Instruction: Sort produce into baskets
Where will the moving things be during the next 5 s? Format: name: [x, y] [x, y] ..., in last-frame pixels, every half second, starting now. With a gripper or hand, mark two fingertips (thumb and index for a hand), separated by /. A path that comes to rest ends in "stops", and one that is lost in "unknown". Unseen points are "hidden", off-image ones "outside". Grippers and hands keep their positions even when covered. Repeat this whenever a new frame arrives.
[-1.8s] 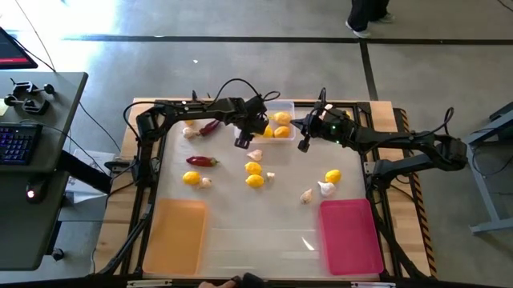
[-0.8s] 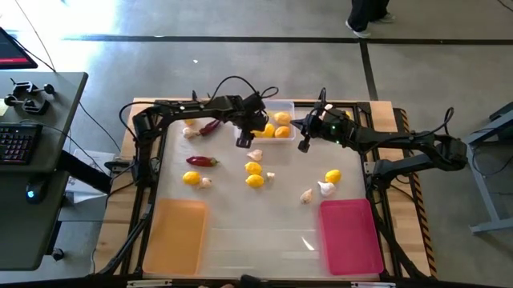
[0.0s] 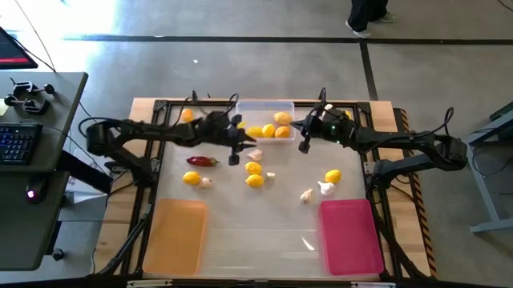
yellow lemon: [255, 181] [255, 181] [255, 181] [255, 181] [254, 181] [259, 166] [271, 128] [281, 107] [283, 107] [284, 109] [285, 111]
hand on the right: outside outside outside outside outside outside outside [314, 275]/[317, 269] [315, 264]/[318, 257] [313, 264]/[319, 257] [311, 265]/[321, 258]
robot's left gripper: [256, 143]/[256, 146] [245, 153]/[245, 156] [245, 151]/[245, 154] [244, 150]/[244, 153] [244, 149]/[244, 152] [244, 149]/[244, 152] [243, 144]/[244, 147] [242, 142]/[243, 145] stops
robot's right gripper: [290, 124]/[290, 124] [282, 141]/[282, 141] [271, 162]/[272, 154] [257, 188]/[256, 173] [255, 187]/[255, 174] [256, 182]/[255, 174] [275, 123]/[277, 116] [280, 110]/[281, 104] [283, 110]/[285, 103] [284, 112]/[286, 104] [284, 114]/[287, 102]

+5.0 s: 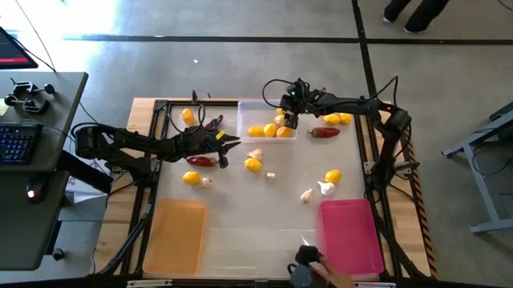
yellow lemon: [331, 119] [331, 119] hidden [331, 119] [331, 119] [330, 119] [322, 108] [283, 109] [267, 110] stops
hand on the right: [311, 265]/[321, 258] [333, 283]/[340, 276] outside outside outside [373, 281]/[379, 276] [364, 284]/[369, 278] [308, 275]/[315, 268] [285, 268]/[292, 259] [284, 262]/[291, 252] outside
robot's left gripper: [240, 139]/[241, 142] [240, 139]/[241, 142] [242, 143]/[242, 146] [240, 149]/[240, 150] [237, 150]/[237, 150] [237, 150]/[237, 150] [237, 150]/[237, 150] [236, 143]/[236, 143] stops
robot's right gripper: [284, 114]/[287, 102] [297, 106]/[300, 101] [322, 119]/[324, 117] [328, 126]/[334, 116] [329, 124]/[335, 114] [330, 125]/[335, 116] [319, 115]/[323, 109] [272, 113]/[274, 106] [266, 114]/[267, 107] [267, 116]/[268, 106] [265, 112]/[266, 103]

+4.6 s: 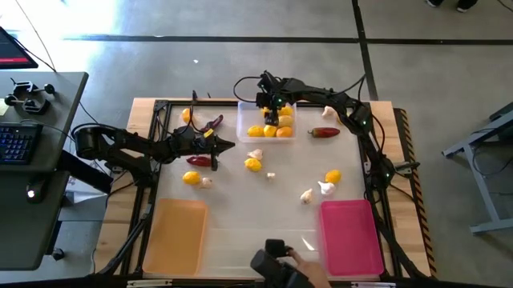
yellow lemon: [333, 176] [333, 176] [333, 176] [333, 176] hidden hidden hidden hidden hidden [268, 118] [267, 120]
hand on the right: [284, 261]/[290, 250] outside outside outside outside outside outside outside outside [288, 280]/[292, 272] [290, 278]/[295, 268]
robot's right gripper: [266, 117]/[268, 105] [264, 108]/[265, 101] [265, 123]/[265, 123] [303, 158]/[303, 158] [330, 175]/[332, 167] [335, 181]/[332, 169] [334, 181]/[332, 171] [291, 155]/[292, 148] [265, 125]/[265, 118] [269, 122]/[269, 117] [268, 123]/[270, 113]

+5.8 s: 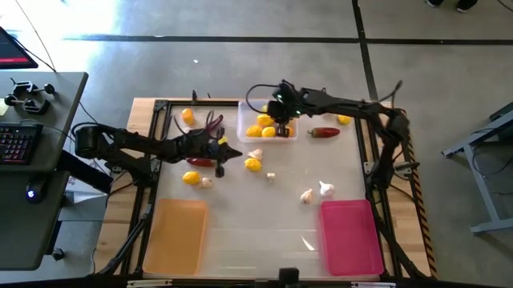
robot's left gripper: [243, 154]/[243, 154] [244, 153]/[244, 156] [243, 158]/[243, 158] [244, 160]/[244, 160] [243, 157]/[243, 163] [249, 154]/[248, 167] [252, 157]/[250, 169] [251, 156]/[249, 168] [250, 157]/[247, 168] [251, 158]/[248, 169] [251, 161]/[248, 170]
robot's right gripper: [273, 119]/[273, 118] [277, 120]/[277, 120] [276, 120]/[276, 120] [274, 125]/[274, 125] [272, 128]/[272, 128] stops

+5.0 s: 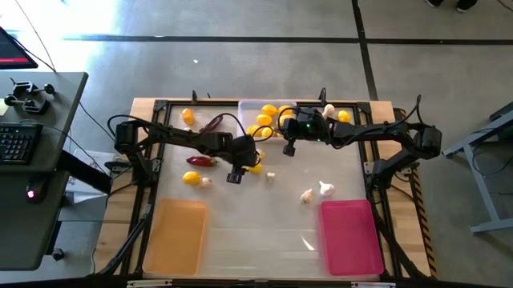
yellow lemon: [254, 166] [255, 165] [256, 165] [256, 165] [256, 165] [257, 166] hidden hidden hidden [252, 107] [251, 109]
robot's left gripper: [251, 161]/[248, 170] [246, 162]/[245, 164] [246, 161]/[245, 163] [250, 162]/[247, 170] [255, 160]/[249, 170] [259, 160]/[254, 170] [259, 158]/[254, 167] [254, 156]/[251, 162] [249, 114]/[251, 120] [250, 104]/[251, 110] [249, 104]/[250, 111]
robot's right gripper: [275, 130]/[275, 130] [275, 130]/[275, 130] [275, 131]/[275, 131] [275, 133]/[275, 133] [280, 123]/[280, 123] [283, 116]/[283, 116] stops

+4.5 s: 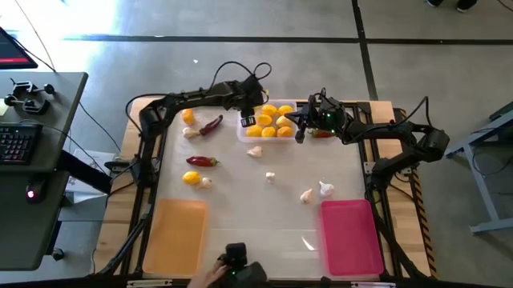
yellow lemon: [191, 178] [191, 178] [191, 178] [191, 178] [191, 178] [191, 178] [191, 178] [191, 178] [192, 177] [206, 164] [226, 142]
hand on the left: [228, 267]/[221, 261] [228, 265]/[222, 259] [228, 264]/[222, 257] [229, 268]/[225, 261] [233, 282]/[232, 275] outside outside outside outside outside outside
robot's left gripper: [250, 104]/[251, 110] [249, 104]/[250, 111] [248, 102]/[250, 112] [254, 101]/[255, 104] [265, 103]/[265, 103] [237, 136]/[237, 136] [201, 162]/[201, 163] [192, 164]/[193, 174] [189, 170]/[190, 182] [193, 172]/[194, 179] [223, 137]/[225, 143]

